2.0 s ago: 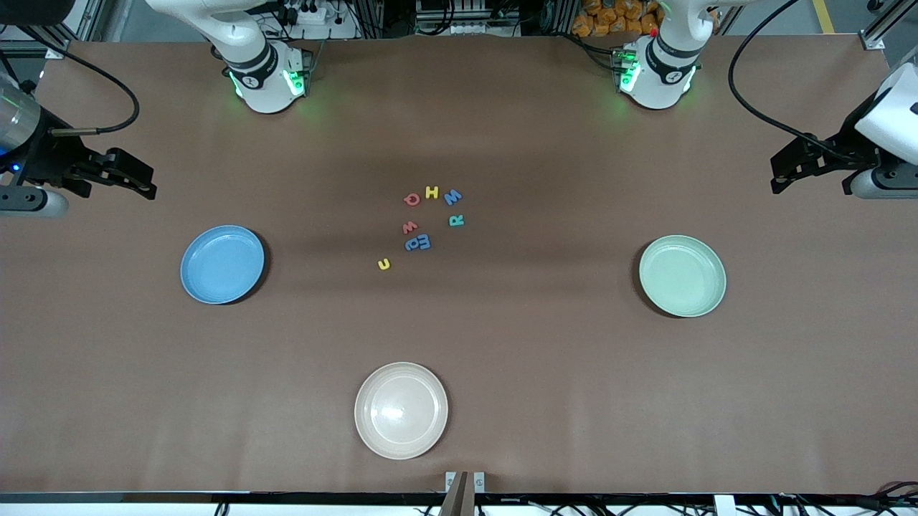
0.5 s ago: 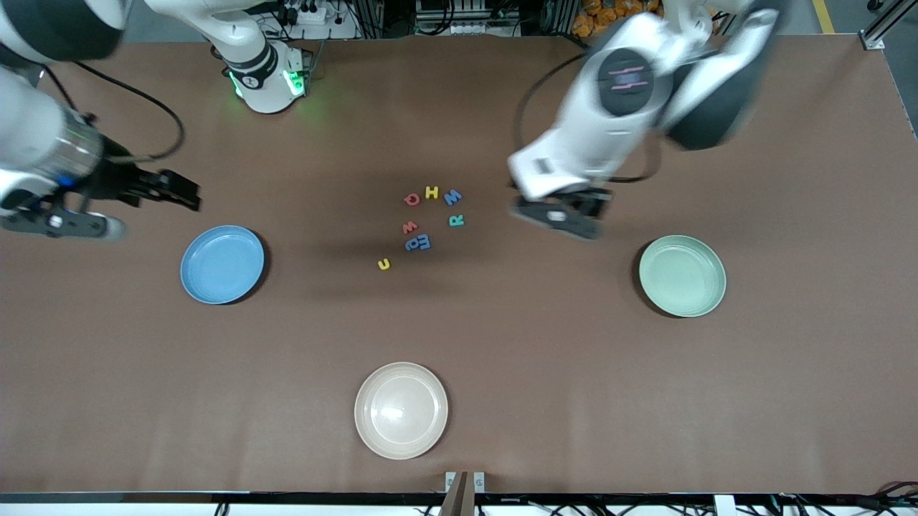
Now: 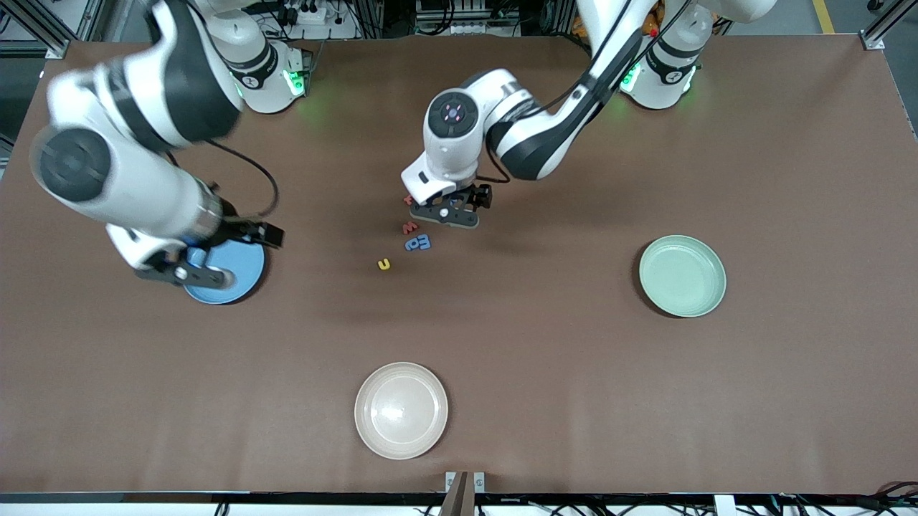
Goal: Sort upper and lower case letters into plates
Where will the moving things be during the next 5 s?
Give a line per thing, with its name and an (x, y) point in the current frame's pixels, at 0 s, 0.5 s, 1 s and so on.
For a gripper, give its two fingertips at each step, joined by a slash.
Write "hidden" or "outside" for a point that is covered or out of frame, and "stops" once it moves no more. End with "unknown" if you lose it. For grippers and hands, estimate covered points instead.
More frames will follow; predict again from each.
robot's left gripper: (432, 199)/(472, 207) (439, 211)/(476, 211) (442, 218)/(477, 214) (442, 220)/(475, 215) (445, 222)/(473, 218) (449, 222)/(468, 219) (461, 236)/(475, 234) (545, 289)/(561, 288) (651, 308)/(670, 310) (680, 290)/(697, 292) (664, 280)/(703, 286)
robot's right gripper: (228, 238)/(277, 244) (268, 271)/(311, 278) (306, 275)/(346, 283) (334, 275)/(371, 281) (355, 268)/(391, 276) (364, 263)/(398, 271) (366, 261)/(400, 270) (371, 261)/(400, 269) (381, 262)/(394, 266) (378, 261)/(392, 265) (337, 259)/(352, 263)

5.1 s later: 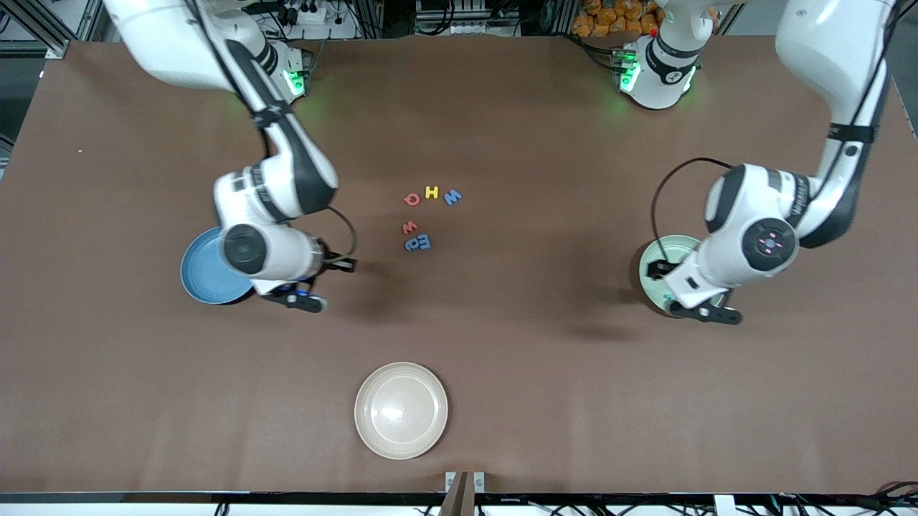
robot's left gripper: (653, 277)/(694, 283) (530, 233)/(571, 229) (464, 192)/(502, 180) (442, 192)/(473, 176) (444, 200)/(472, 181) (439, 202)/(466, 185) (441, 205)/(465, 189) (444, 205)/(456, 197) (481, 246)/(496, 239) (581, 287)/(599, 283) (637, 291)/(656, 290)
robot's right gripper: (326, 258)/(341, 261) (229, 254)/(244, 256) (194, 261)/(207, 263) (194, 262)/(218, 267) (215, 260)/(250, 270) (282, 252)/(315, 273) (335, 246)/(360, 276) (365, 246)/(386, 276) (375, 250)/(394, 281) (398, 242)/(417, 272) (407, 236)/(426, 266)

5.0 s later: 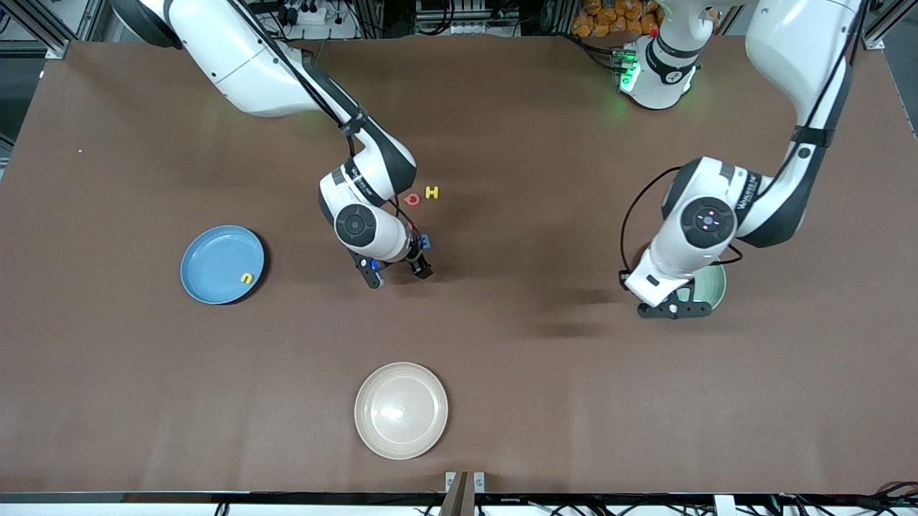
robot's left gripper: (635, 291)/(654, 291) (683, 288)/(701, 290) (669, 287)/(709, 293) (627, 275)/(670, 285) (622, 271)/(666, 282) stops
robot's right gripper: (407, 236)/(426, 266) (407, 235)/(425, 264) (410, 234)/(427, 262) (412, 235)/(429, 261) (412, 236)/(429, 262) (412, 236)/(429, 262) (414, 239)/(427, 258) (413, 238)/(427, 258) (413, 238)/(427, 258) (411, 238)/(423, 254) (411, 239)/(418, 248)

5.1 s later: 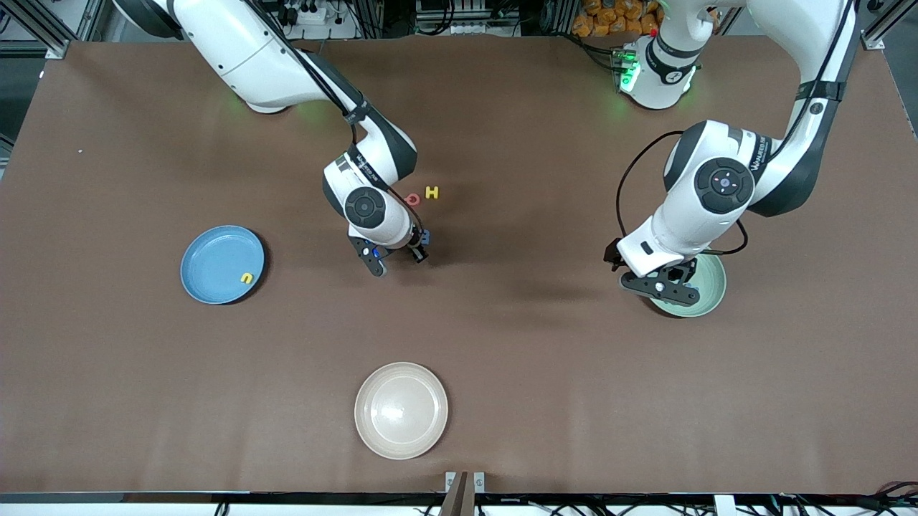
robot's left gripper: (615, 269)/(660, 280) (604, 268)/(649, 278) (554, 250)/(599, 258) (475, 213)/(518, 216) (429, 198)/(468, 195) (412, 206)/(448, 200) (410, 200)/(445, 196) (412, 194)/(446, 191) (417, 185)/(451, 183) stops
robot's right gripper: (411, 239)/(418, 248) (410, 239)/(417, 248) (383, 248)/(391, 257) (301, 258)/(311, 266) (215, 269)/(227, 273) (198, 269)/(210, 272) (192, 266)/(219, 273) (165, 271)/(205, 279) (208, 268)/(251, 275) (225, 265)/(268, 272) (220, 253)/(265, 259)

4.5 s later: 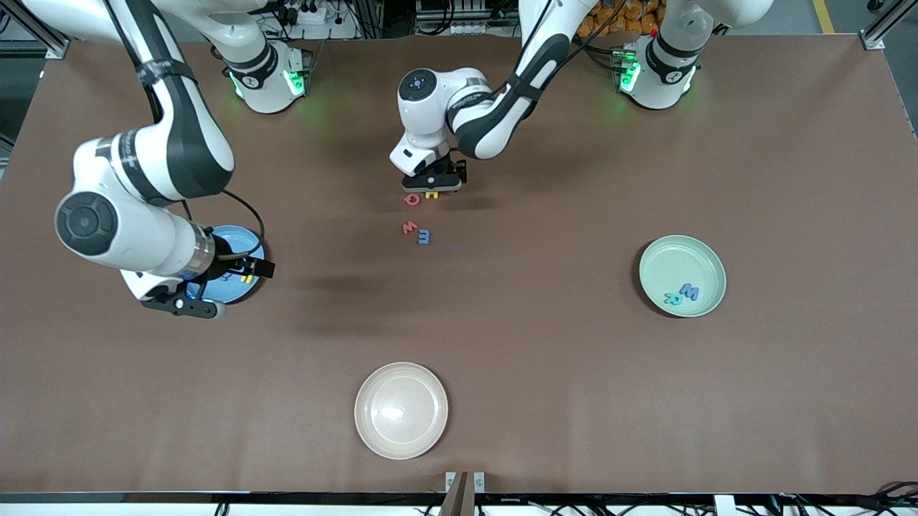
yellow letter H: (432, 192) (432, 192) (432, 192) (432, 192) (434, 194) (436, 195) (459, 223) hidden hidden hidden hidden
robot's left gripper: (423, 189)/(453, 188) (422, 191)/(450, 190) (421, 192)/(448, 192) (423, 193)/(448, 192) (424, 193)/(448, 192) (429, 194)/(441, 194) (451, 224)/(465, 223) (571, 272)/(586, 273) (659, 284)/(674, 286) (673, 275)/(697, 278) (662, 275)/(705, 282)
robot's right gripper: (225, 264)/(268, 272) (221, 253)/(266, 259) (231, 251)/(276, 256) (226, 251)/(270, 257) (228, 251)/(272, 257) (232, 252)/(276, 257) (258, 254)/(302, 259) (337, 252)/(378, 251) (389, 227)/(427, 219) (397, 231)/(433, 220) (403, 236)/(437, 226)

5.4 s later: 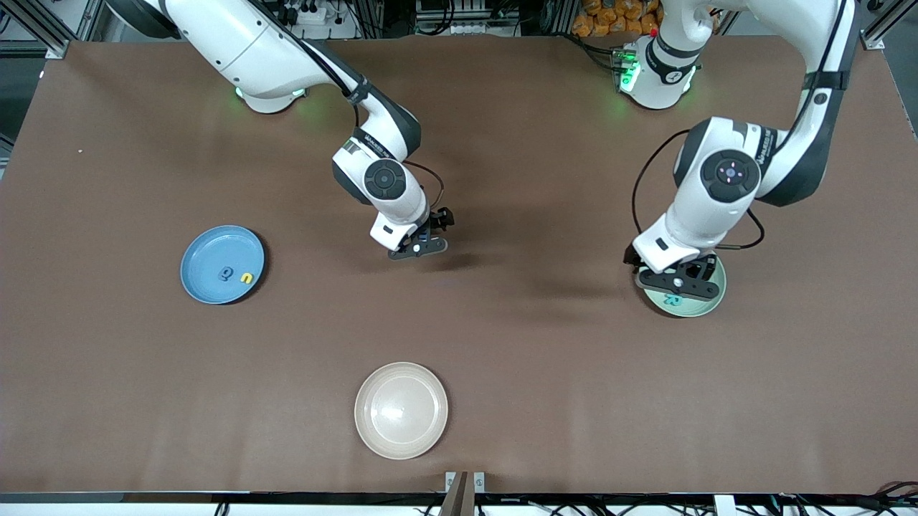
robot's left gripper: (636, 271)/(681, 281) (625, 272)/(671, 282) (617, 271)/(663, 281) (613, 269)/(659, 281) (589, 263)/(634, 274) (581, 260)/(626, 272) (545, 246)/(590, 254) (484, 214)/(526, 218) (427, 191)/(465, 200) (397, 190)/(428, 206) (395, 186)/(423, 203)
robot's right gripper: (407, 235)/(442, 228) (412, 234)/(447, 230) (414, 237)/(448, 232) (419, 238)/(442, 235) (425, 238)/(439, 236) (425, 240)/(437, 238) (405, 249)/(417, 248) (336, 269)/(349, 269) (245, 280)/(258, 279) (207, 275)/(219, 273) (202, 273)/(221, 270)

